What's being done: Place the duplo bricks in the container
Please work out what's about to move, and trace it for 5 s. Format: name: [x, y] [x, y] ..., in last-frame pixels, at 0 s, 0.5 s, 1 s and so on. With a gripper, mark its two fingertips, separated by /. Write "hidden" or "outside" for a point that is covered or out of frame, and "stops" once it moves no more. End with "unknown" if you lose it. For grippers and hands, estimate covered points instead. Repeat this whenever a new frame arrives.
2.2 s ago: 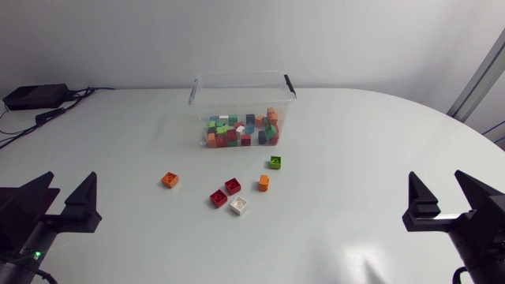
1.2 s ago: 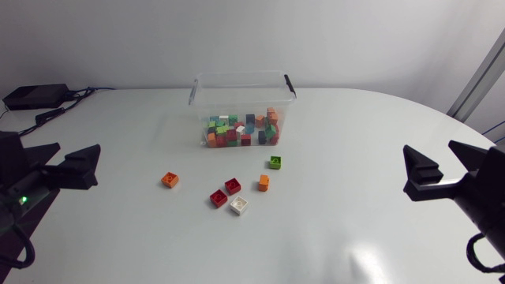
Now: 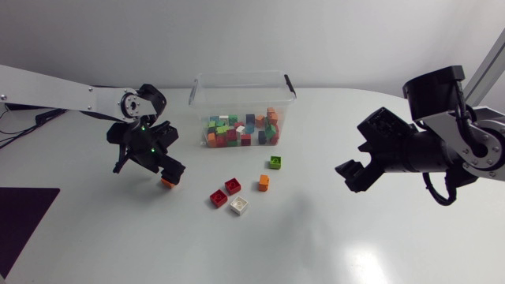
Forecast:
orange duplo brick: [170, 180] [170, 181] [168, 173] [176, 149] [191, 115] [205, 81] [227, 100] [243, 119] [248, 119] [239, 124] [239, 124]
orange duplo brick: [264, 183] [264, 183] [264, 183] hidden hidden hidden hidden hidden hidden [256, 126] [258, 128]
robot's left gripper: [157, 174]/[178, 187] [164, 182]/[178, 190] [168, 183]/[175, 187] [166, 146]/[174, 150] [177, 103]/[185, 107] [202, 83]/[210, 86] [213, 70]/[228, 74] [184, 63]/[210, 71] [181, 115]/[205, 133] [198, 162]/[217, 187] [199, 189]/[215, 213]
robot's right gripper: [333, 176]/[357, 154] [312, 184]/[332, 160] [278, 188]/[290, 163] [264, 193]/[273, 170] [260, 197]/[265, 182] [267, 190]/[270, 182] [270, 154]/[274, 146] [257, 86]/[264, 80] [246, 80]/[253, 76] [246, 87]/[266, 75] [276, 101]/[300, 86]

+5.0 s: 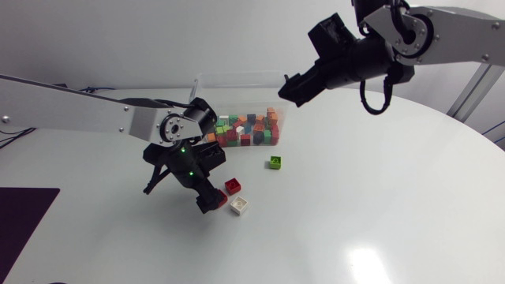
red duplo brick: [219, 198] hidden hidden [213, 165] [208, 117] [214, 75] [226, 68] [229, 100] [230, 125] stops
green duplo brick: [275, 163] [275, 163] [275, 163] [275, 163] [275, 163] [274, 163] [287, 151] [287, 98] [273, 55] [251, 54] [251, 114]
robot's left gripper: [199, 189]/[215, 213] [211, 193]/[223, 211] [214, 200]/[219, 208] [207, 175]/[213, 185] [204, 121]/[213, 130] [210, 80]/[220, 86] [222, 73]/[231, 78] [209, 71]/[232, 79] [170, 65]/[200, 80] [171, 123]/[194, 146] [191, 153]/[210, 181]
robot's right gripper: [276, 101]/[300, 86] [285, 148]/[308, 131] [281, 183]/[291, 160] [276, 180]/[283, 159] [274, 177]/[279, 160] [273, 172]/[274, 165] [285, 165]/[287, 157] [286, 135]/[290, 125] [268, 66]/[275, 60] [244, 64]/[252, 59] [247, 75]/[267, 63]

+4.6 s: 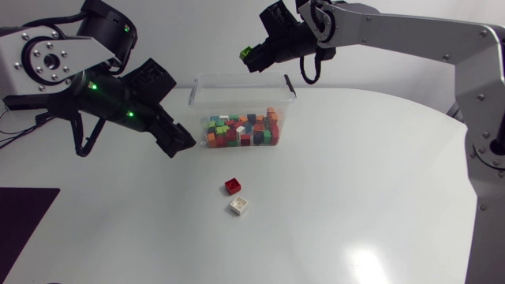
green duplo brick: [247, 54] [252, 129] [252, 129] [252, 129] [252, 129] [252, 129] hidden hidden hidden [252, 129] [252, 129]
red duplo brick: [233, 186] [233, 186] [233, 186] [233, 186] [220, 177] [205, 163] [182, 133] [171, 99] [171, 67] [200, 52] [221, 62]
robot's left gripper: [173, 126]/[195, 150] [197, 161]/[215, 189] [210, 174]/[225, 199] [220, 174]/[234, 196] [230, 184]/[237, 194] [204, 166]/[209, 174] [182, 137]/[188, 146] [166, 110]/[175, 118] [172, 69]/[181, 76] [198, 54]/[208, 59] [215, 48]/[231, 55]
robot's right gripper: [244, 66]/[251, 61] [254, 75]/[276, 62] [277, 124]/[298, 102] [277, 179]/[294, 150] [267, 213]/[283, 182] [246, 226]/[263, 198] [235, 217]/[252, 192] [233, 214]/[246, 196] [243, 208]/[250, 199] [258, 167]/[266, 160] [270, 132]/[279, 126]

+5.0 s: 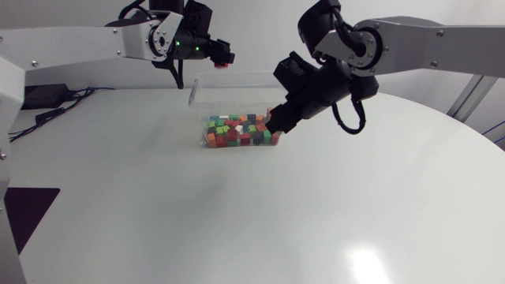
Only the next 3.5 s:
red duplo brick: [221, 62] [222, 84] [223, 106] [223, 115] stops
robot's left gripper: [215, 48]/[231, 55] [190, 51]/[217, 62] [165, 50]/[196, 65] [147, 60]/[180, 76] [112, 74]/[148, 96] [79, 88]/[121, 111] [64, 109]/[110, 130] [55, 138]/[103, 151]
robot's right gripper: [270, 132]/[279, 126] [264, 86]/[274, 80] [253, 66]/[263, 62] [231, 72]/[248, 63] [266, 61]/[295, 46] [332, 72]/[371, 55] [397, 104]/[447, 89] [412, 140]/[466, 128]

